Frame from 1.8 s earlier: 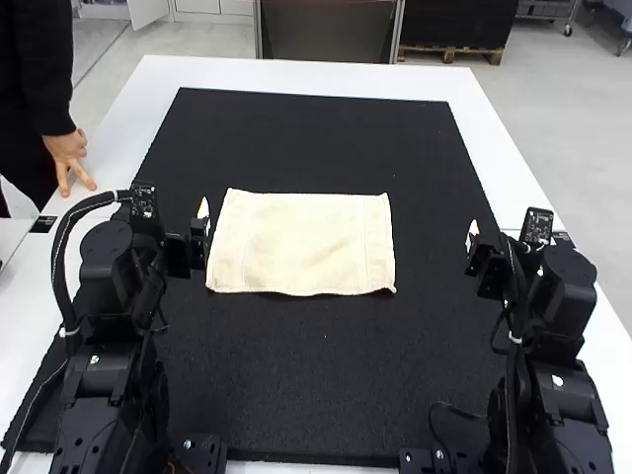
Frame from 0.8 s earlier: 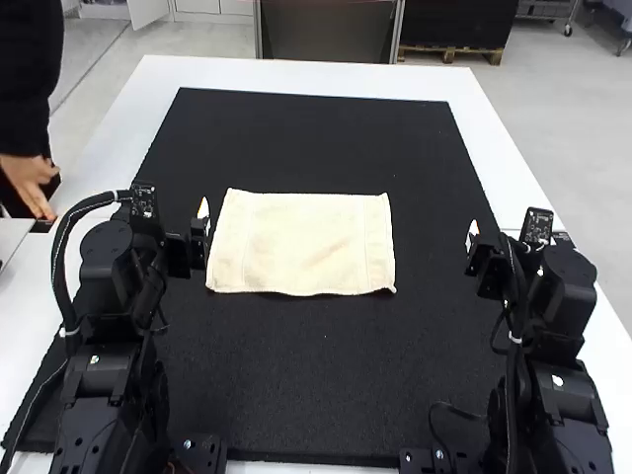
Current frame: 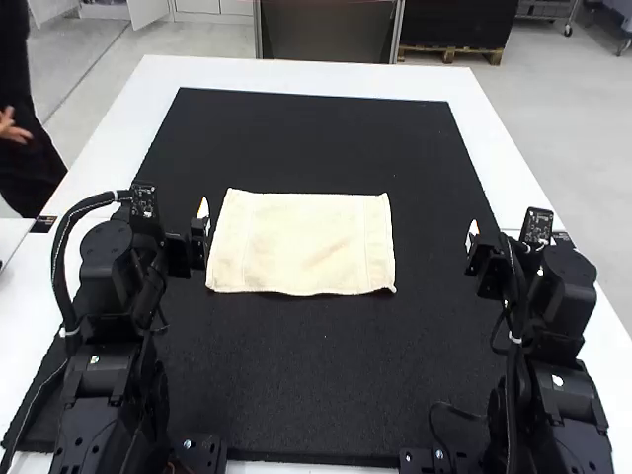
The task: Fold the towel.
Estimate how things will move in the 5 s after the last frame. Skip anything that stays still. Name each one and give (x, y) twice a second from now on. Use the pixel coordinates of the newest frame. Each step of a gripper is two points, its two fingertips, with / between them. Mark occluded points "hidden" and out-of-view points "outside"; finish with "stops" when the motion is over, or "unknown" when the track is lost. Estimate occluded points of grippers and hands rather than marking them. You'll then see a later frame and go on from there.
robot's left gripper: (155, 200)/(204, 202) (148, 176)/(200, 180) (105, 76)/(175, 91) (141, 28)/(193, 28) (167, 130)/(209, 126) (192, 183)/(228, 182) (196, 191)/(230, 193) (200, 199)/(232, 202) (203, 192)/(234, 195) (210, 198)/(239, 202) (215, 201)/(235, 203)
robot's right gripper: (477, 222)/(527, 226) (480, 211)/(532, 212) (525, 81)/(595, 77) (487, 76)/(535, 77) (471, 144)/(512, 145) (429, 172)/(462, 171) (399, 186)/(428, 186) (380, 195)/(408, 194) (371, 197)/(398, 196) (370, 196)/(396, 195) (378, 196)/(392, 196)

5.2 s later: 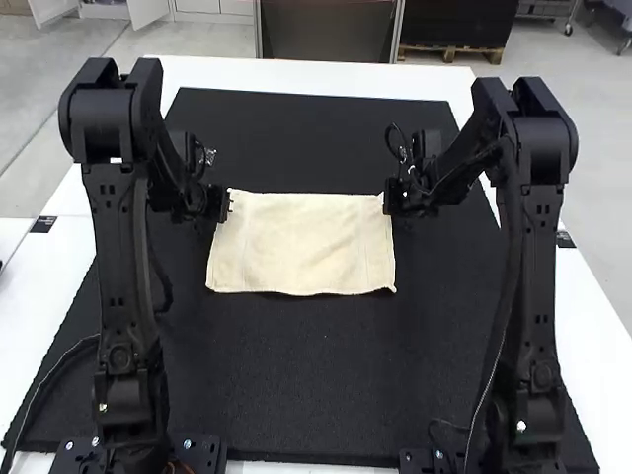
cream towel: (301, 243) (301, 243) (301, 241) (301, 237) (301, 235) (302, 236) (302, 249) (302, 260) (302, 266) stops
robot's left gripper: (216, 201)/(234, 203) (227, 202)/(227, 202) (226, 202)/(226, 202) (221, 181)/(221, 181) (219, 180)/(219, 180) (209, 191)/(209, 191) (208, 206)/(208, 206) (204, 234)/(204, 234) (203, 250)/(203, 250) (183, 243)/(213, 245) (162, 232)/(200, 231)
robot's right gripper: (384, 196)/(384, 196) (383, 197)/(383, 197) (380, 198)/(380, 198) (389, 169)/(389, 169) (391, 172)/(391, 172) (401, 176)/(401, 176) (405, 194)/(405, 194) (404, 232)/(404, 232) (403, 246)/(403, 246) (392, 252)/(412, 254) (385, 255)/(410, 257)

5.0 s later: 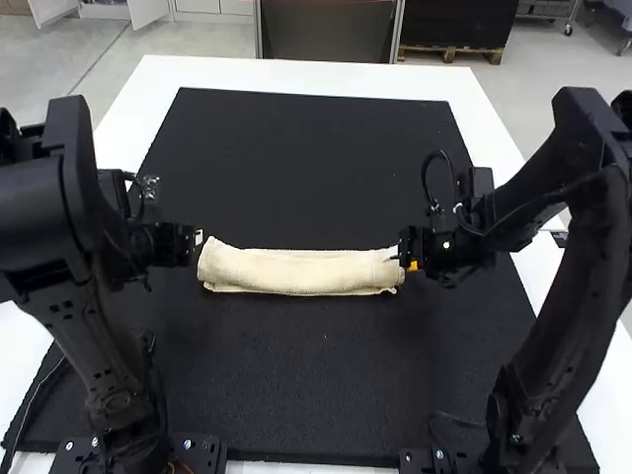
cream towel: (301, 271) (301, 271) (301, 270) (299, 265) (284, 264) (272, 264) (263, 264) (255, 264) stops
robot's left gripper: (163, 232)/(200, 231) (150, 227)/(188, 221) (147, 204)/(185, 197) (139, 209)/(178, 200) (140, 210)/(178, 202) (140, 212)/(179, 204) (141, 211)/(180, 203) (141, 212)/(180, 203) (141, 212)/(180, 203) (144, 221)/(182, 212) (144, 221)/(182, 211)
robot's right gripper: (386, 254)/(411, 257) (380, 265)/(400, 266) (391, 268)/(391, 268) (391, 234)/(391, 234) (336, 221)/(336, 221) (288, 233)/(288, 233) (260, 239)/(260, 239) (241, 233)/(241, 233) (228, 232)/(228, 232) (224, 225)/(232, 223) (234, 237)/(234, 237)

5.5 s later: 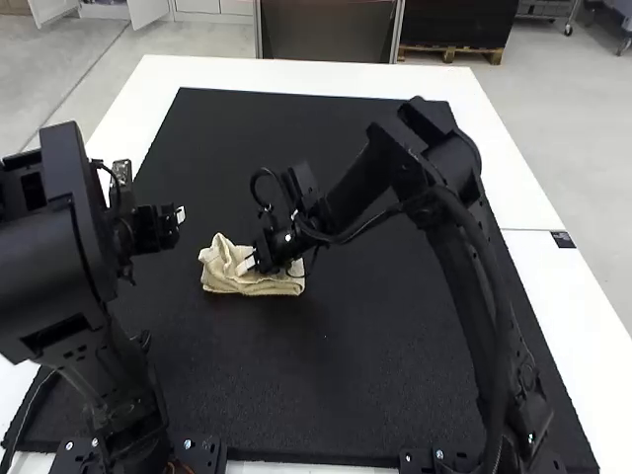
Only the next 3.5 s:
robot's left gripper: (143, 218)/(182, 208) (143, 203)/(181, 191) (158, 68)/(198, 56) outside (126, 6)/(182, 3) (114, 50)/(176, 56) (131, 72)/(196, 106) (162, 172)/(213, 191)
robot's right gripper: (237, 267)/(237, 267) (236, 225)/(236, 225) outside outside outside (533, 50)/(542, 47) (498, 111)/(563, 98) (485, 179)/(536, 185)

